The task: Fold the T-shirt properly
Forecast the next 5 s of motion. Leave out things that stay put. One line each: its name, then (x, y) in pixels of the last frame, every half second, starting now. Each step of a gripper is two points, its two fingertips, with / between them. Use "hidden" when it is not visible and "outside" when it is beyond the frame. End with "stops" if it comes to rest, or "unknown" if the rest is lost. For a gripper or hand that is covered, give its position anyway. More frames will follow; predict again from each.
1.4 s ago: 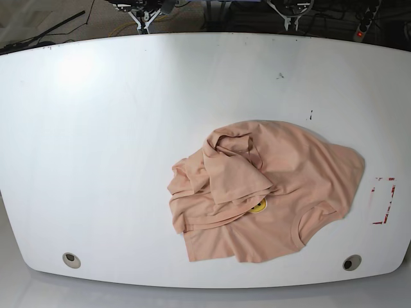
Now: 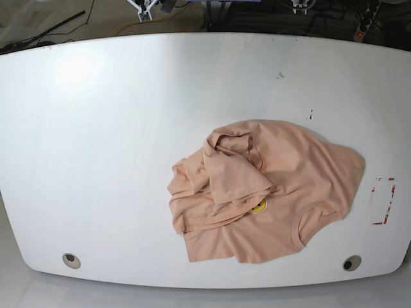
peach T-shirt with emoji print: (265, 191) (265, 191) (265, 191) (265, 191) (265, 191) (265, 191) (265, 191) (265, 191) (265, 192) (260, 180) (258, 162)
robot's left gripper: outside outside (329, 7)/(306, 3) (337, 22)/(314, 18) (346, 44)/(317, 40) (362, 48)/(333, 48) (361, 52)/(332, 53) (361, 56)/(332, 57) (363, 67)/(334, 67) (358, 92)/(329, 93) (360, 104)/(331, 106)
robot's right gripper: (163, 1)/(156, 2) outside outside (126, 26)/(118, 26) (133, 79)/(124, 82) (157, 125)/(132, 140) (198, 163)/(176, 178) (229, 174)/(210, 184) (226, 178)/(226, 178) (213, 129)/(212, 129) (239, 62)/(238, 65)

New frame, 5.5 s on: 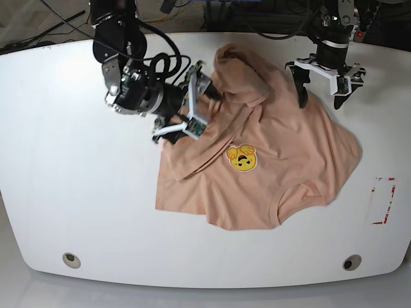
peach T-shirt with emoji print: (257, 144) (257, 142) (257, 142) (257, 142) (265, 139) (273, 135) (279, 133) (282, 131) (274, 161) (268, 215) (256, 215)
robot's left gripper: (337, 105)/(307, 104) (287, 95)/(258, 86) (261, 95)/(233, 83) (253, 85)/(252, 85) (266, 74)/(265, 74) (302, 76)/(301, 76) (318, 83)/(317, 83) (334, 90)/(333, 90) (358, 116)/(357, 116) (399, 195)/(398, 194) outside
robot's right gripper: (223, 96)/(206, 121) (177, 178)/(155, 190) (161, 195)/(141, 200) (161, 192)/(141, 197) (168, 198)/(147, 204) (171, 183)/(151, 188) (195, 168)/(175, 176) (200, 161)/(199, 162) (185, 197)/(184, 197) (158, 273)/(157, 274) (105, 295)/(104, 295)

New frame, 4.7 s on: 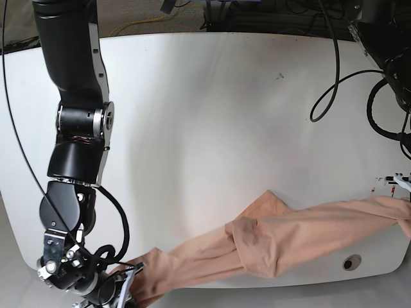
peach T-shirt with emoji print: (266, 241) (249, 199) (237, 160) (234, 138) (235, 133) (235, 130) (234, 130) (234, 130) (234, 130) (233, 128) (226, 119)
robot's left gripper: outside outside (401, 115)/(400, 115) (393, 95)/(393, 95) (397, 92)/(396, 92) (400, 98)/(388, 94) (390, 87)/(390, 87) (384, 83)/(383, 83) (384, 83)/(384, 83) (388, 92)/(387, 92) (398, 125)/(398, 125)
robot's right gripper: (136, 301)/(136, 301) (102, 251)/(101, 251) (112, 141)/(111, 141) (116, 109)/(115, 109) (120, 97)/(120, 97) (127, 100)/(106, 106) (132, 137)/(109, 143) (153, 179)/(132, 185) (159, 184)/(141, 187) (165, 179)/(164, 179) (127, 140)/(125, 141)

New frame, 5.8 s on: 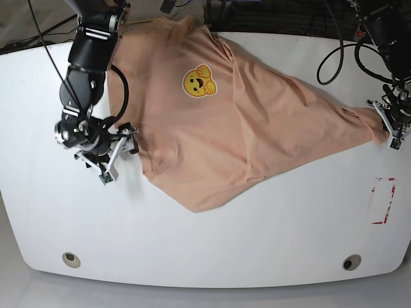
peach T-shirt with emoji print: (228, 114) (228, 114) (228, 114) (210, 138) (184, 168) (155, 202) (125, 236) (189, 231) (232, 243) (212, 196) (209, 193)
robot's left gripper: (388, 133)/(388, 133) (388, 132)/(387, 132) (388, 132)/(387, 132) (386, 168)/(386, 168) (409, 248)/(408, 247) outside outside outside (407, 212)/(406, 212) (366, 206)/(365, 206) (339, 184)/(316, 174)
robot's right gripper: (133, 153)/(112, 160) (153, 172)/(134, 176) (173, 180)/(160, 181) (136, 196)/(135, 196) (91, 281)/(91, 282) outside outside outside outside (135, 250)/(134, 250) (122, 178)/(121, 179)

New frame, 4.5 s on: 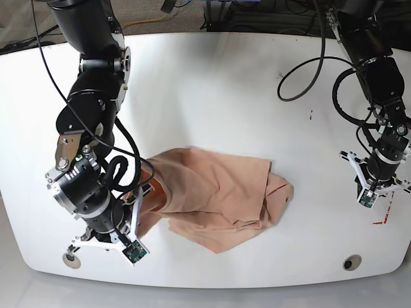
peach T-shirt with emoji print: (212, 196) (209, 193) (207, 191) (206, 191) (207, 185) (200, 170) (188, 157) (188, 157) (188, 157) (187, 157) (220, 186)
robot's left gripper: (366, 206)/(365, 206) (339, 184)/(316, 174) (305, 185)/(282, 178) (287, 186)/(264, 184) (273, 188)/(273, 188) (326, 182)/(325, 181) (350, 183)/(349, 182) (310, 172)/(286, 162) (281, 172)/(260, 166) (272, 170)/(271, 170) (324, 201)/(323, 201)
robot's right gripper: (135, 250)/(134, 250) (122, 178)/(121, 179) (114, 168)/(113, 168) (114, 168)/(114, 169) (114, 168)/(113, 169) (87, 167)/(87, 167) (89, 175)/(88, 176) (96, 173)/(96, 174) (96, 172)/(96, 173) (96, 178)/(95, 178) (93, 226)/(93, 226)

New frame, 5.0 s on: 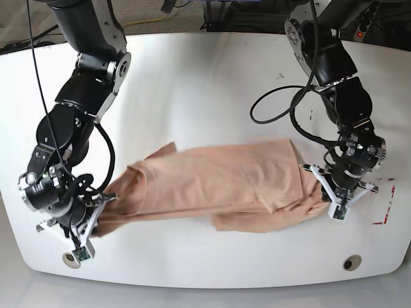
peach T-shirt with emoji print: (220, 186) (228, 176) (237, 165) (243, 154) (237, 136) (234, 129) stops
robot's left gripper: (324, 201)/(323, 201) (403, 264)/(402, 264) (399, 231)/(398, 231) (358, 133)/(357, 132) (352, 101)/(351, 100) (373, 132)/(350, 119) (382, 164)/(358, 152) (346, 144)/(328, 125) (356, 143)/(336, 126) (384, 183)/(360, 176) (367, 174)/(348, 172)
robot's right gripper: (93, 226)/(93, 226) outside (106, 267)/(105, 268) (100, 156)/(99, 156) (95, 119)/(94, 119) (98, 120)/(97, 120) (101, 122)/(101, 123) (100, 122)/(99, 122) (101, 120)/(101, 121) (103, 120)/(102, 120) (108, 122)/(107, 122)

